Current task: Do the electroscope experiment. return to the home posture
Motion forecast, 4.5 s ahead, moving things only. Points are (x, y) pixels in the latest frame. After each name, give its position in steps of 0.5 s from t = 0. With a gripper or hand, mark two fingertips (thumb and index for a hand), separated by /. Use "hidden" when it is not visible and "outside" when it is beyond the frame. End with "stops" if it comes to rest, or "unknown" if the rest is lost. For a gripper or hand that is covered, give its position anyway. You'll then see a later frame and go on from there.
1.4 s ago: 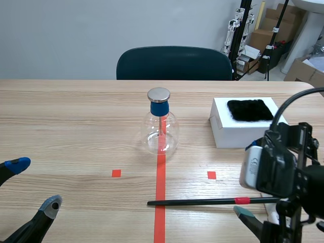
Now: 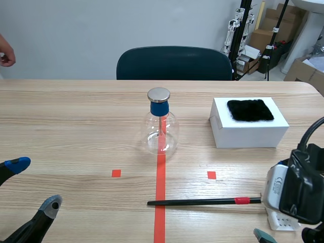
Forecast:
human hand: (1, 62)/(5, 65) (22, 60)/(26, 63) (44, 58)/(48, 61) (47, 59)/(51, 61) (45, 60)/(49, 62) (36, 63)/(40, 64) outside outside outside outside
robot's left gripper: (29, 164)/(56, 197) (29, 164)/(56, 196) (29, 164)/(56, 197) (29, 164)/(56, 197) (45, 174)/(85, 224) (39, 197)/outside (38, 205)/outside stops
robot's right gripper: (258, 226)/(274, 172) (249, 222)/(266, 168) (238, 216)/(262, 165) (263, 162)/(299, 123) (267, 220)/(299, 160) (271, 224)/(298, 150) (275, 216)/(302, 142) stops

